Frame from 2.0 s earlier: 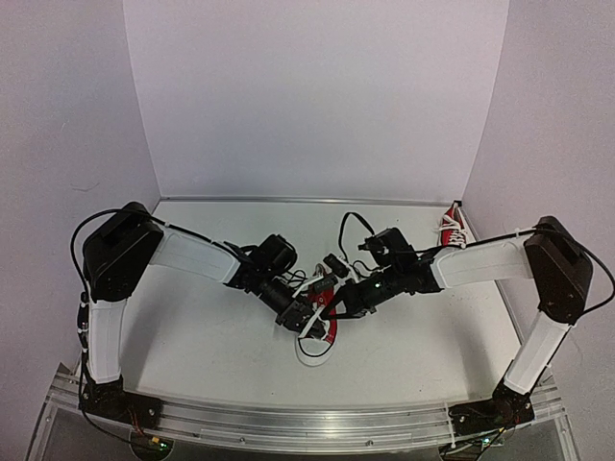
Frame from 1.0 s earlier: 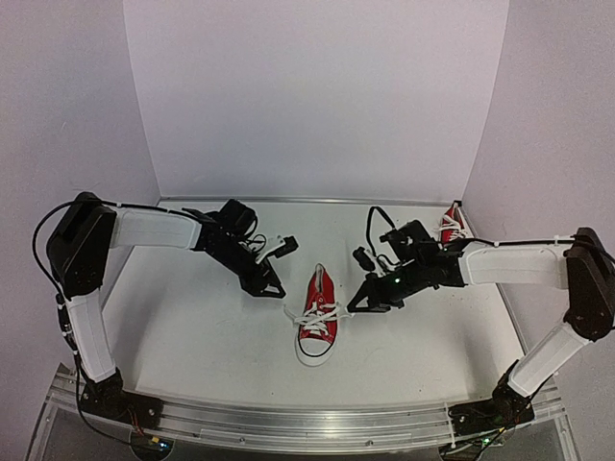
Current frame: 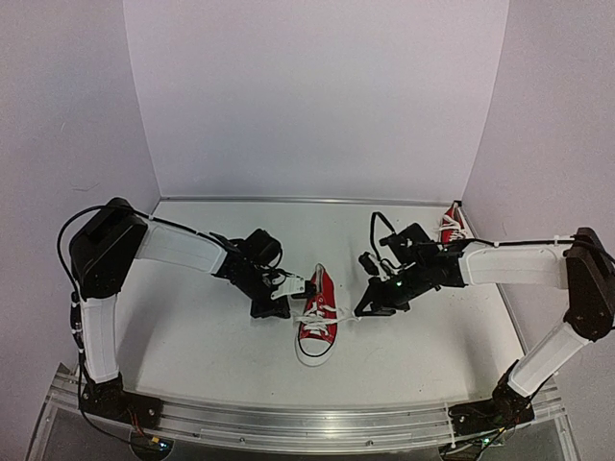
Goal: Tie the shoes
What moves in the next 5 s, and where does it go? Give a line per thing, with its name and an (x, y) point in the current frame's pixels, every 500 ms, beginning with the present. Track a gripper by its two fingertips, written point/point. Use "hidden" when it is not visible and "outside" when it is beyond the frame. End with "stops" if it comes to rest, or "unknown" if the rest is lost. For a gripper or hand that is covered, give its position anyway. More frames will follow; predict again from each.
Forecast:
left gripper: (290, 316)/(287, 318) (260, 276)/(257, 279) (227, 284)/(224, 287) (210, 291)/(206, 295) (214, 287)/(209, 292) (244, 275)/(231, 280) (256, 240)/(241, 249) (287, 302)/(282, 305) (300, 305)/(296, 308) (305, 290)/(302, 293) (310, 277)/(308, 280)
right gripper: (355, 313)/(357, 316) (402, 285)/(405, 288) (433, 312)/(436, 315) (437, 327)/(441, 330) (429, 313)/(438, 318) (396, 279)/(428, 287) (413, 223)/(437, 237) (402, 240)/(431, 253) (400, 250)/(427, 263) (390, 257)/(412, 269) (375, 266)/(391, 275)

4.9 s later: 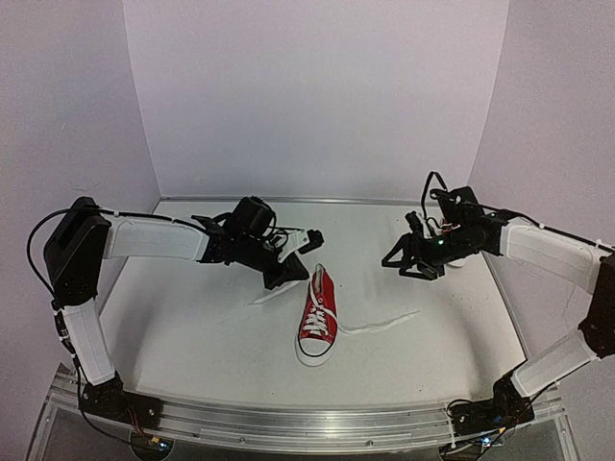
left gripper: (309, 277)/(307, 279) (315, 283)/(313, 285) (314, 287)/(312, 290) (313, 289)/(311, 293) (306, 286)/(308, 304) (313, 289)/(317, 304) (319, 292)/(322, 302) (323, 295)/(322, 298) stops
right gripper: (381, 264)/(399, 274) (331, 277)/(342, 284) (313, 285)/(322, 290) (312, 287)/(316, 290) (317, 284)/(319, 287) (321, 285)/(323, 288) (324, 285)/(328, 289) (341, 288)/(356, 297) (381, 303)/(405, 315) (389, 317)/(405, 322) (363, 281)/(366, 284)

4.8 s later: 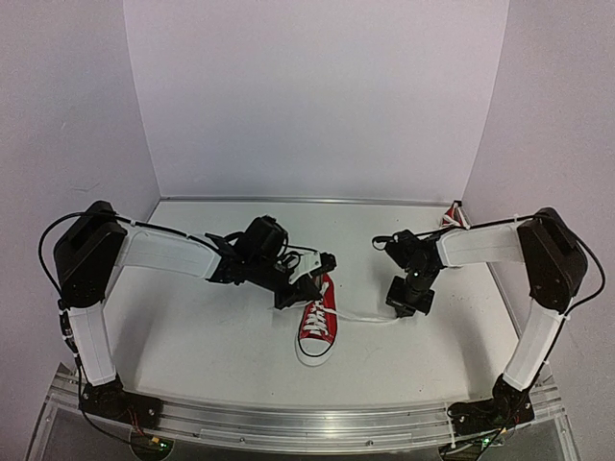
white shoelace: (325, 313) (317, 305) (314, 306) (313, 309) (312, 310) (312, 310) (310, 309) (310, 309) (310, 308) (310, 309) (309, 315)
left gripper: (322, 296)/(321, 299) (320, 300)/(319, 303) (320, 303)/(319, 306) (320, 305)/(319, 308) (318, 305)/(317, 308) (318, 305)/(317, 309) (290, 285)/(287, 289) (281, 285)/(277, 288) (275, 289)/(272, 291) (251, 288)/(248, 291) (252, 336)/(249, 338)
right gripper: (397, 315)/(401, 317) (323, 242)/(326, 246) (314, 233)/(323, 240) (326, 248)/(342, 258) (317, 289)/(328, 294) (315, 295)/(319, 298) (317, 295)/(319, 298) (317, 294)/(319, 297) (318, 293)/(320, 296) (319, 290)/(321, 292) (319, 283)/(321, 286)

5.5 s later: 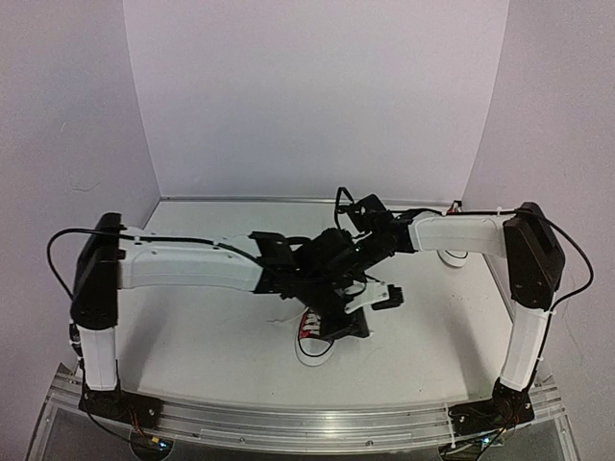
left gripper: (369, 334)/(366, 337) (379, 344)/(366, 350) (347, 341)/(330, 346) (267, 296)/(256, 305) (285, 291)/(280, 296) (302, 292)/(300, 296) (302, 295)/(300, 298) (299, 298)/(297, 302) (298, 302)/(296, 306) (295, 305)/(293, 308) (289, 300)/(287, 304)
right gripper: (318, 278)/(320, 280) (320, 274)/(322, 277) (318, 275)/(320, 278) (283, 301)/(287, 303) (294, 270)/(307, 276) (311, 270)/(318, 274) (314, 280)/(316, 283) (309, 293)/(312, 296) (310, 298)/(314, 300) (314, 299)/(317, 300) (319, 298)/(321, 300)

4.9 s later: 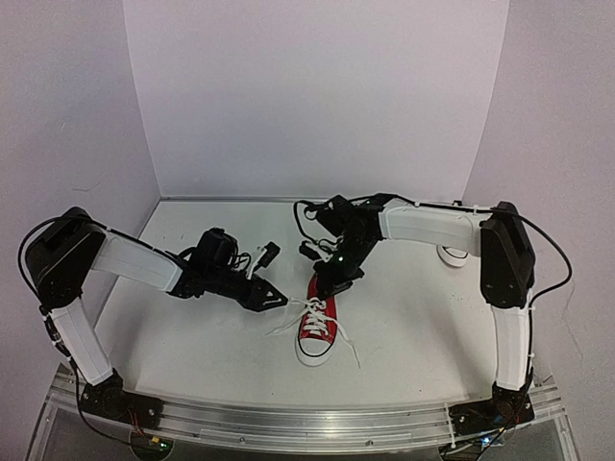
left gripper: (288, 301)/(286, 304) (290, 297)/(288, 300) (292, 293)/(290, 296) (294, 289)/(292, 292) (305, 283)/(303, 286) (313, 280)/(311, 284) (301, 287)/(299, 290) (297, 281)/(298, 290) (301, 275)/(304, 291) (306, 300)/(305, 311) (310, 306)/(308, 313)

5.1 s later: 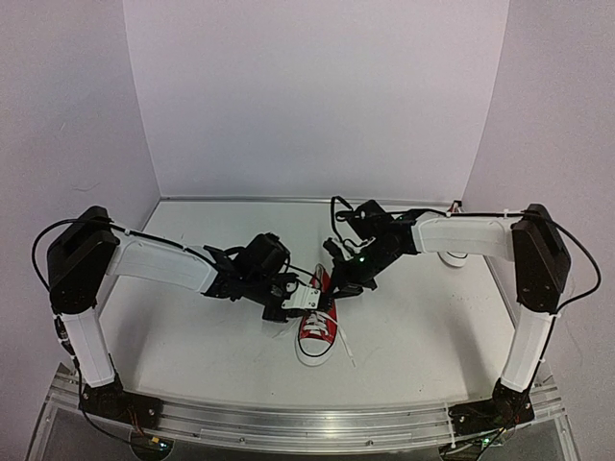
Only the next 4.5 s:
left gripper: (311, 307)/(309, 314) (311, 308)/(309, 313) (311, 308)/(309, 313) (311, 308)/(309, 313) (310, 305)/(308, 311) (314, 308)/(311, 315) (317, 312)/(314, 318) (316, 311)/(314, 315) (318, 303)/(316, 306) (322, 297)/(320, 300)

